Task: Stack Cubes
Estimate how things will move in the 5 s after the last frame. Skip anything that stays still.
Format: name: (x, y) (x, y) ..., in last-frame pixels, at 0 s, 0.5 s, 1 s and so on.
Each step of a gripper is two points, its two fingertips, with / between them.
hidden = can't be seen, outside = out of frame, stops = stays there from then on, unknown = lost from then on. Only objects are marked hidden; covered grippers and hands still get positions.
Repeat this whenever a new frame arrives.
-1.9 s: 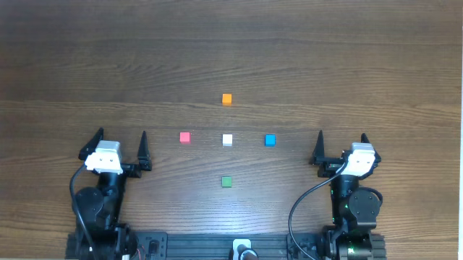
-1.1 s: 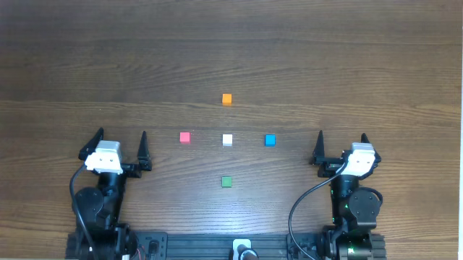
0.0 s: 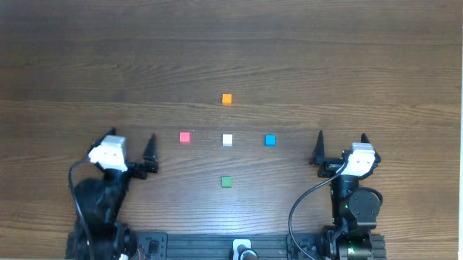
robot's left gripper: (117, 130)/(153, 135) (149, 108)/(181, 107) (169, 126)/(201, 121) (177, 136)/(208, 134) (175, 135)/(205, 134) (173, 136)/(198, 134) (177, 138)/(196, 137) (179, 140)/(192, 139) (181, 140)/(189, 139) (189, 134)/(195, 133) (216, 134)/(223, 134)

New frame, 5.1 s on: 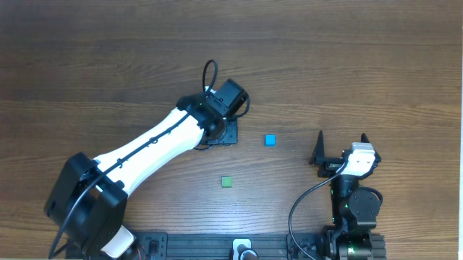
robot's left gripper: (218, 136)/(226, 135) (223, 136)/(230, 136) (223, 137)/(230, 137) (223, 138)/(230, 138) (224, 139)/(231, 139) (224, 139)/(231, 139) (221, 138)/(235, 138) (219, 118)/(244, 117) (213, 92)/(236, 89) (216, 96)/(238, 94) (218, 98)/(239, 97)

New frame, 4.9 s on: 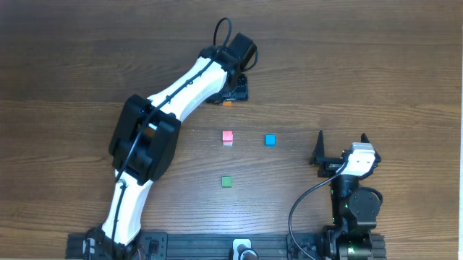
robot's left gripper: (218, 98)/(239, 96) (221, 100)/(237, 99) (226, 100)/(233, 100) (226, 101)/(233, 101) (223, 131)/(231, 131) stops

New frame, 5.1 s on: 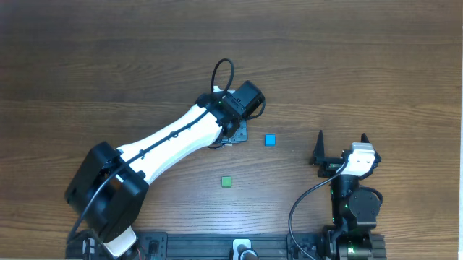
robot's left gripper: (224, 134)/(231, 133) (222, 134)/(232, 133) (213, 132)/(243, 130) (164, 86)/(198, 70) (70, 89)/(110, 77) (89, 126)/(129, 124) (103, 132)/(140, 131) stops
robot's right gripper: (322, 133)/(361, 135) (322, 133)/(361, 135) (322, 133)/(361, 135) (322, 133)/(361, 135) (322, 133)/(361, 135) (322, 133)/(361, 135) (322, 133)/(361, 135) (322, 133)/(361, 135) (323, 132)/(362, 134) (299, 138)/(336, 129) (298, 135)/(336, 122)

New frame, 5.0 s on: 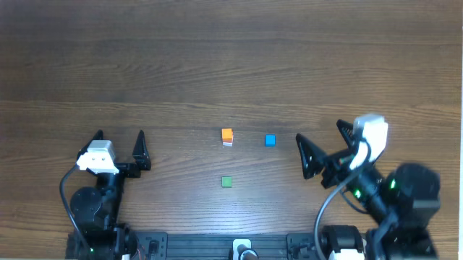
robot's right gripper: (298, 135)/(336, 122) (271, 127)/(304, 120) (222, 163)/(257, 155) (213, 174)/(248, 170) (208, 177)/(242, 175) (214, 181)/(245, 180) (216, 181)/(241, 180) (221, 181)/(236, 180) (226, 181)/(231, 180) (229, 175)/(234, 175) (229, 137)/(235, 137)

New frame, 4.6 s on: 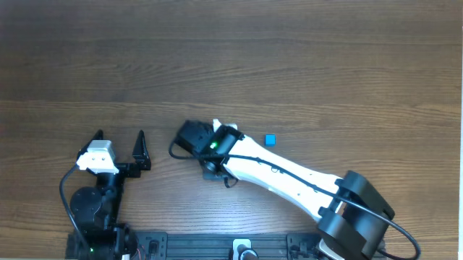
robot's right gripper: (226, 169)/(232, 168) (230, 133)/(236, 132) (227, 133)/(232, 133) (225, 131)/(231, 131) (225, 130)/(231, 130) (225, 130)/(231, 130) (224, 131)/(230, 130) (220, 131)/(234, 130) (214, 124)/(249, 121) (245, 111)/(283, 112) (256, 129)/(290, 131)

